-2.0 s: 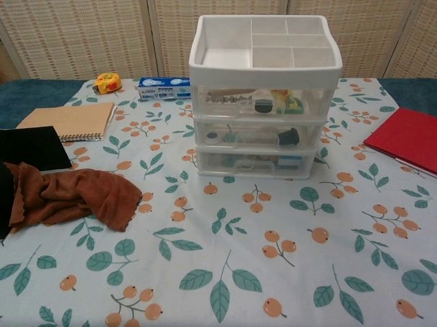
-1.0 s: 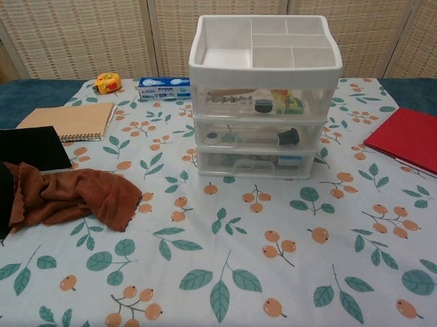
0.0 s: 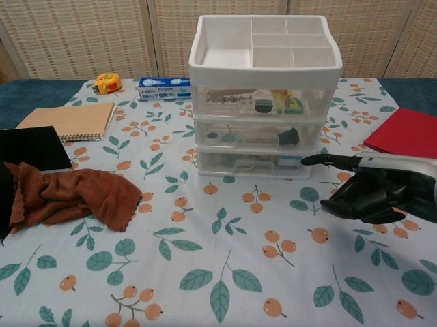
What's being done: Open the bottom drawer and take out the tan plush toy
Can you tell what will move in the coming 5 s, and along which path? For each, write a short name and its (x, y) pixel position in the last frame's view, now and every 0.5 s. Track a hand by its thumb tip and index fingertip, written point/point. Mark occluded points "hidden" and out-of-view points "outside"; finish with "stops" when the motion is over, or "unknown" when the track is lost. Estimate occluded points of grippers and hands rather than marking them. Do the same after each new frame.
clear plastic drawer: (253, 146) (253, 146) (253, 146) (253, 146) (253, 146) (253, 146) (251, 149) (250, 156) (250, 157) (250, 159) (250, 165)
tan plush toy: (264, 144) (264, 144) (264, 144) (264, 144) (264, 144) (264, 144) (264, 147) (263, 154) (263, 155) (263, 157) (264, 163)
blue block: (290, 159) (290, 159) (290, 159) (290, 159) (290, 159) (290, 159) (289, 161) (288, 165) (288, 166) (288, 168) (289, 174)
robot hand: (322, 202)/(302, 162) (283, 189)/(272, 168) (259, 181)/(253, 170) (246, 181)/(243, 172) (242, 181)/(238, 171) (240, 180)/(235, 172) (239, 185)/(231, 176) (241, 196)/(232, 183) (252, 198)/(238, 178) (278, 186)/(260, 162) (287, 195)/(265, 179)

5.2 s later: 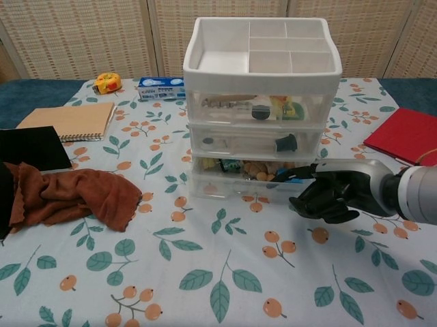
clear plastic drawer: (250, 168) (251, 184) (253, 196) stops
tan plush toy: (264, 165) (266, 181) (268, 193) (268, 197) stops
blue block: (290, 177) (294, 196) (298, 211) (298, 215) (298, 215) (298, 215) (298, 215) (298, 215) (299, 218) (300, 222) (300, 222)
robot hand: (290, 199)/(268, 186) (300, 221)/(272, 205) (308, 238)/(274, 220) (315, 231)/(280, 188) (304, 208)/(268, 162) (288, 205)/(255, 175) (289, 208)/(250, 179) (290, 205)/(249, 180) (289, 202)/(247, 179) (292, 205)/(252, 180) (292, 206)/(258, 186)

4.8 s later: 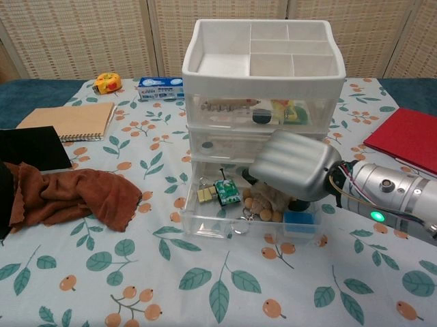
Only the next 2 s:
tan plush toy: (268, 197) (270, 196) (267, 189) (322, 153) (359, 164)
robot hand: (290, 206)/(254, 184) (292, 203)/(259, 183) (290, 195)/(257, 172) (347, 166)/(322, 136) (380, 173)/(356, 146)

